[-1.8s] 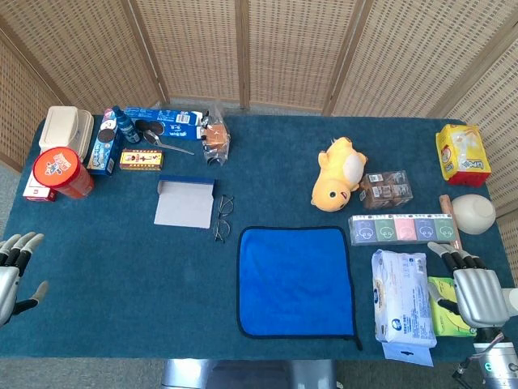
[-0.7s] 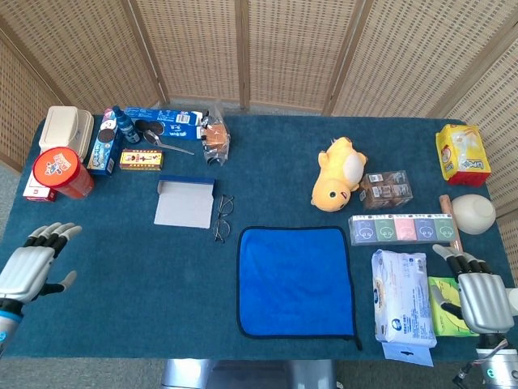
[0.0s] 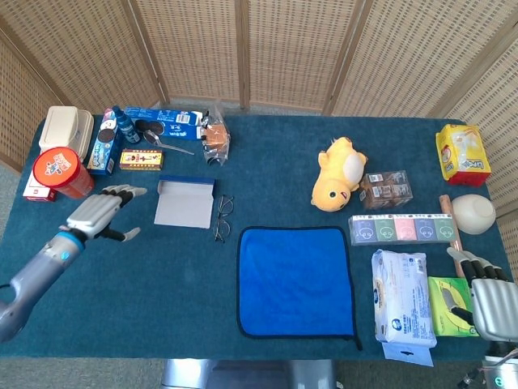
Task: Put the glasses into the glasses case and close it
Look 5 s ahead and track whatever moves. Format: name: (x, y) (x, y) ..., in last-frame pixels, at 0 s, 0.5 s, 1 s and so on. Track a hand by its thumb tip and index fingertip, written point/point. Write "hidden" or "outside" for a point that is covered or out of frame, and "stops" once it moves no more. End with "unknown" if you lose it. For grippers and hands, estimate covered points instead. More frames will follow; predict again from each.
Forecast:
blue and grey glasses case: (185, 202) (185, 202) (185, 202) (181, 209) (168, 223) (158, 232) (158, 232) (163, 238) (170, 246) stops
left robot hand: (139, 229)/(146, 190) (173, 206)/(179, 172) (199, 200)/(205, 168) (205, 211)/(213, 182) (190, 226)/(199, 194) (166, 233)/(174, 198) (144, 226)/(148, 190) (145, 230)/(149, 196) (153, 231)/(158, 195) (167, 217)/(182, 183) (195, 214)/(216, 190)
right robot hand: (444, 289)/(448, 249) (452, 292)/(458, 252) (461, 296)/(469, 255) (462, 296)/(470, 255) (459, 295)/(467, 254) (458, 295)/(465, 254) (454, 294)/(461, 253) (452, 293)/(459, 253) (451, 293)/(458, 253) (454, 296)/(461, 254) (461, 299)/(470, 257)

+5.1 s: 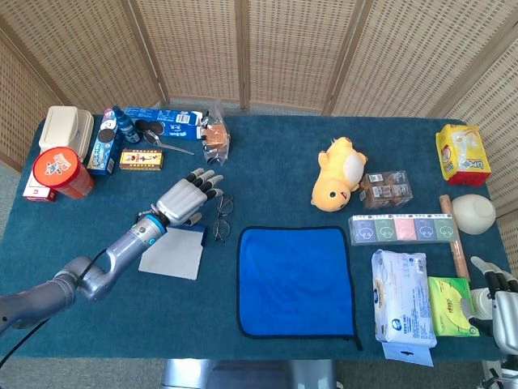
blue and grey glasses case: (172, 249) (173, 249) (173, 248) (173, 248) (173, 248) (169, 251) (157, 264) stops
left robot hand: (201, 215)/(223, 192) (207, 221)/(226, 201) (212, 220)/(232, 201) (199, 220)/(220, 199) (176, 236)/(206, 205) (179, 245)/(198, 224) (176, 250)/(195, 229) (201, 221)/(218, 201) (215, 220)/(232, 203) (215, 220)/(233, 201) (226, 220)/(244, 203)
right robot hand: (463, 299)/(472, 258) (470, 304)/(480, 261) (474, 305)/(486, 263) (474, 304)/(486, 261) (469, 303)/(482, 259) (470, 303)/(484, 259) (470, 303)/(483, 258) (474, 305)/(489, 260) (478, 307)/(497, 262) (478, 307)/(497, 262) (484, 310)/(503, 265)

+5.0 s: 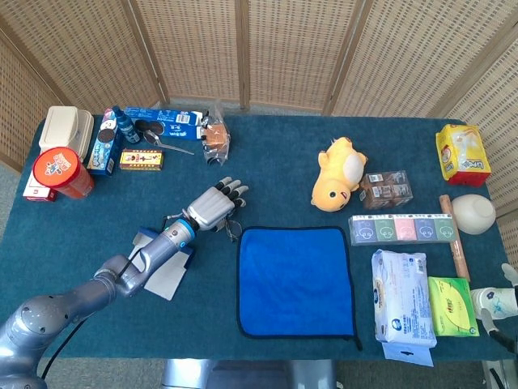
thin-framed glasses: (230, 219) (231, 220) (228, 220) (217, 218) (183, 231) (162, 254) (158, 267) (161, 264) (163, 258) stops
left robot hand: (226, 220)/(244, 203) (227, 223)/(241, 208) (227, 221)/(238, 208) (218, 218)/(227, 203) (185, 228)/(191, 214) (161, 251)/(166, 238) (155, 264)/(160, 251) (158, 262)/(164, 248) (160, 257)/(168, 242) (159, 258)/(176, 232) (160, 263)/(179, 227)
right robot hand: (484, 310)/(503, 265) (486, 311)/(506, 267) (486, 312)/(507, 266) (480, 308)/(501, 261) (461, 297)/(477, 251) (453, 295)/(467, 248) (455, 296)/(468, 249) (459, 299)/(474, 251) (461, 300)/(477, 253) (462, 300)/(478, 253) (465, 301)/(482, 254)

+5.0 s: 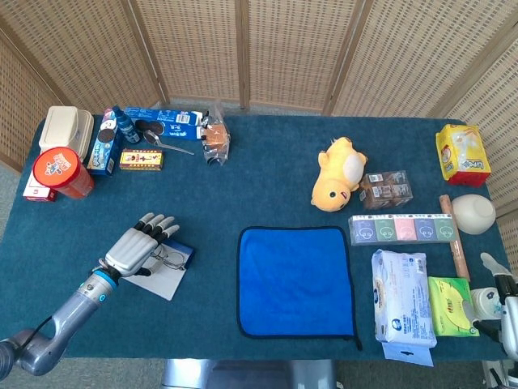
blue and grey glasses case: (157, 264) (157, 264) (158, 264) (162, 262) (169, 258) (171, 256) (172, 256) (172, 256) (180, 265) (189, 274) (192, 286)
thin-framed glasses: (163, 258) (163, 258) (164, 255) (168, 250) (174, 242) (176, 241) (176, 241) (176, 241) (180, 250) (190, 259) (196, 271)
left robot hand: (160, 263)/(179, 227) (163, 263)/(178, 226) (166, 263)/(179, 226) (170, 257)/(184, 220) (178, 249)/(190, 212) (179, 248)/(191, 212) (175, 255)/(184, 221) (175, 254)/(184, 222) (180, 263)/(190, 231) (199, 271)/(212, 239) (206, 283)/(221, 251)
right robot hand: (465, 301)/(482, 254) (468, 303)/(487, 256) (469, 304)/(489, 257) (471, 306)/(491, 259) (472, 306)/(491, 259) (470, 304)/(490, 257) (468, 304)/(487, 257) (467, 304)/(486, 258) (463, 303)/(483, 256) (469, 307)/(489, 260) (470, 308)/(492, 261)

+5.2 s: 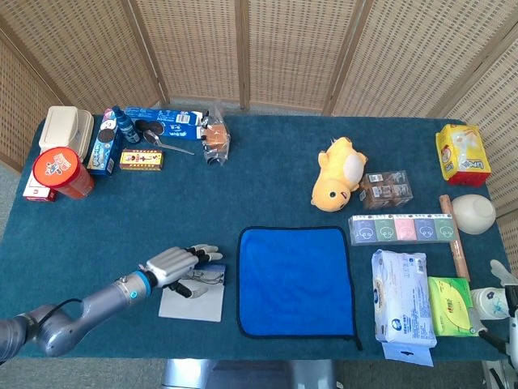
blue and grey glasses case: (193, 292) (193, 298) (194, 310) (193, 318) (194, 327) (194, 334) stops
thin-framed glasses: (197, 276) (196, 282) (199, 295) (198, 302) (198, 311) (200, 319) stops
left robot hand: (207, 289)/(223, 256) (202, 297)/(218, 263) (210, 308)/(228, 275) (204, 317)/(224, 282) (204, 326)/(225, 292) (206, 334)/(228, 298) (202, 337)/(224, 301) (197, 319)/(217, 280) (154, 312)/(160, 265) (134, 339)/(135, 293) (125, 357)/(136, 315)
right robot hand: (470, 308)/(492, 261) (466, 307)/(486, 260) (471, 311)/(493, 263) (469, 311)/(491, 263) (469, 312)/(491, 264) (470, 313)/(492, 266) (469, 313)/(491, 266) (466, 310)/(486, 263) (447, 304)/(458, 256) (435, 308)/(442, 259) (430, 308)/(434, 258)

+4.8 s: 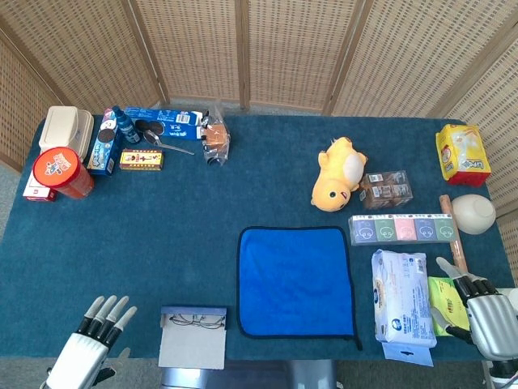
left robot hand: (128, 349)/(136, 308) (121, 367)/(137, 326) (121, 373)/(137, 338) (136, 374)/(151, 340) (154, 373)/(168, 343) (164, 371)/(179, 344) (170, 369)/(185, 340) (171, 365)/(185, 336) (169, 357)/(184, 329) (162, 354)/(175, 328) (158, 352)/(170, 324)
right robot hand: (431, 308)/(437, 259) (429, 307)/(430, 258) (434, 310)/(436, 259) (447, 313)/(454, 262) (452, 315)/(465, 263) (471, 326)/(482, 272) (476, 327)/(490, 273) (477, 333)/(488, 280) (472, 339)/(479, 286) (466, 344)/(472, 291) (465, 346)/(470, 292)

